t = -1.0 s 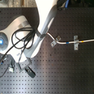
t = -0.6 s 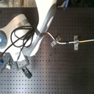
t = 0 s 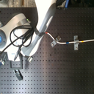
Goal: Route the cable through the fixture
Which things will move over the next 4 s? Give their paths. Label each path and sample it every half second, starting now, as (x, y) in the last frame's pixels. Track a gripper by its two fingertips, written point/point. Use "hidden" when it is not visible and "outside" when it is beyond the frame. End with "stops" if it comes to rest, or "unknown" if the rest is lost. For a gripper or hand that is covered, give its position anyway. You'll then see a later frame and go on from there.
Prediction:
white cable with colored bands: (59, 41) (59, 41) (58, 41) (58, 41) (57, 41) (56, 41) (57, 41) (58, 41) (59, 41)
robot's right gripper: (22, 43)/(22, 42) (21, 42)/(21, 41) (20, 41)/(20, 40) (20, 41)/(20, 40) (19, 39)/(20, 38) (19, 37)/(20, 36) (20, 37)/(20, 36) (24, 38)/(25, 37) (25, 37)/(26, 36)

